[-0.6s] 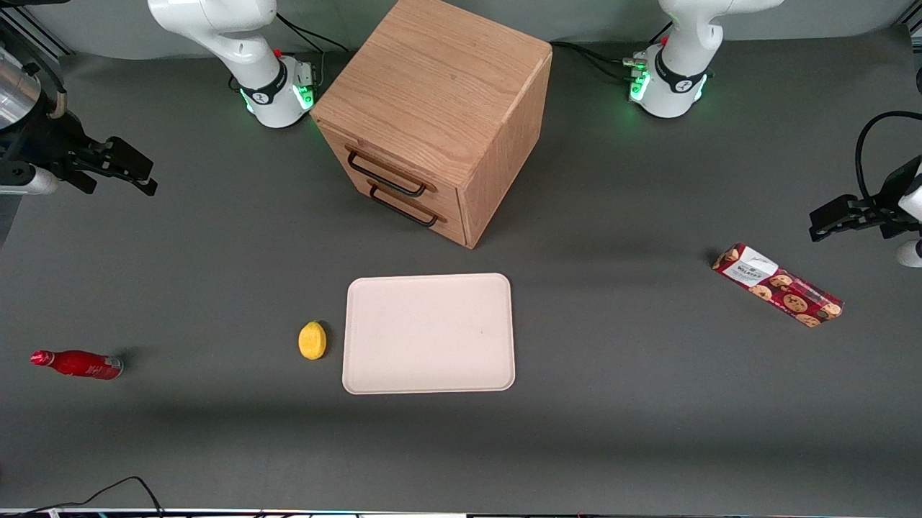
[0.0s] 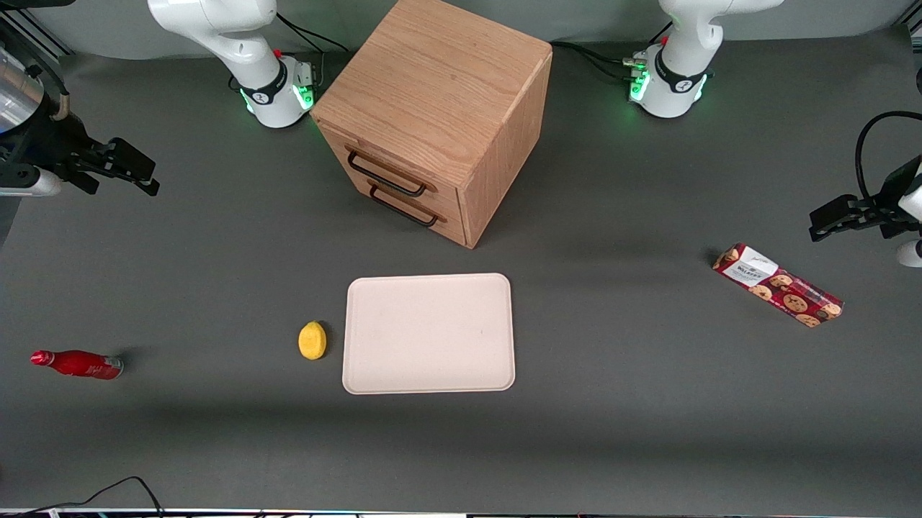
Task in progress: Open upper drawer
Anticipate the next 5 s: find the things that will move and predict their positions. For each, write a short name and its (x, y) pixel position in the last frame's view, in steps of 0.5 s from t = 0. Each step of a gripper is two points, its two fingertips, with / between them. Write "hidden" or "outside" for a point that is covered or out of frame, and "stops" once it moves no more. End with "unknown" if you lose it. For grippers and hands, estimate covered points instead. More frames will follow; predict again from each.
gripper: (99, 190)/(155, 191) (116, 181)/(172, 181) (226, 158)/(283, 149) (276, 153)/(330, 140) (308, 166)/(348, 130) (324, 186)/(348, 140) (334, 192)/(357, 148) (348, 203)/(370, 162) (358, 208)/(380, 169) (363, 211)/(385, 173) (362, 219)/(385, 182)

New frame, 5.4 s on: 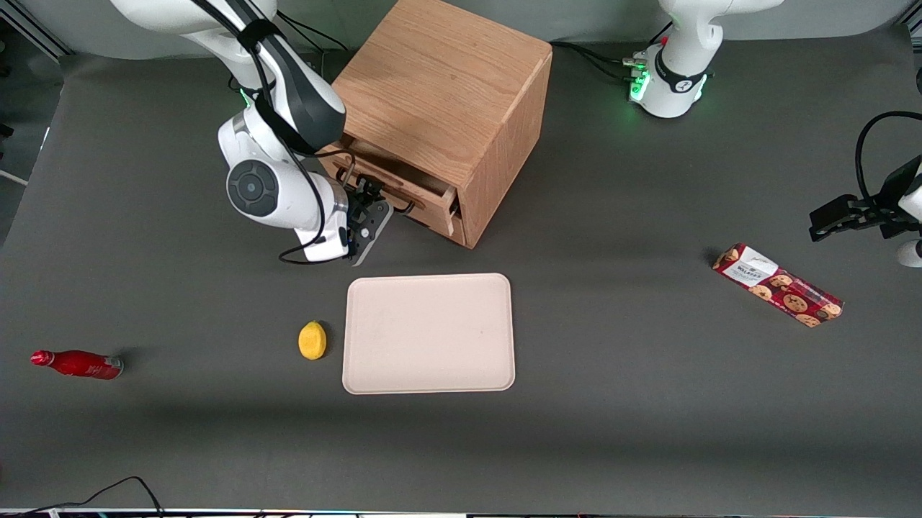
wooden upper drawer with black handle: (415, 135) (403, 151) (394, 165) (385, 178) (376, 191) (367, 205) (357, 219) stops
gripper: (358, 235)/(381, 199) (345, 254)/(370, 218) (328, 265)/(353, 229) (318, 278)/(344, 241) (297, 296)/(323, 258) (286, 310)/(310, 270) (271, 320)/(295, 279) (243, 299)/(269, 253) (150, 214)/(198, 184) (105, 148)/(161, 138) (103, 160)/(160, 157)

